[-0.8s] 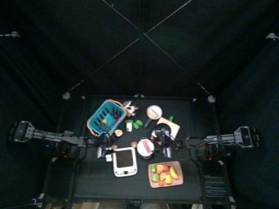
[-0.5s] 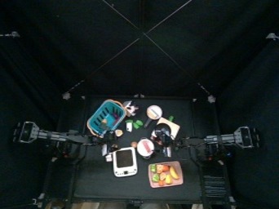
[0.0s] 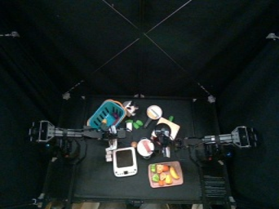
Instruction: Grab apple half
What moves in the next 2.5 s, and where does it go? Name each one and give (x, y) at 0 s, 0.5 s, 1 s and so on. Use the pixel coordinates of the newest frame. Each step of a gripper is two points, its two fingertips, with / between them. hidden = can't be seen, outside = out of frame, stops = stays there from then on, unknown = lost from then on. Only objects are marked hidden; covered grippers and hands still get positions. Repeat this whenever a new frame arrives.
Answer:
robot's left gripper: (125, 136)/(125, 145) (125, 134)/(124, 143) (123, 129)/(122, 138) stops

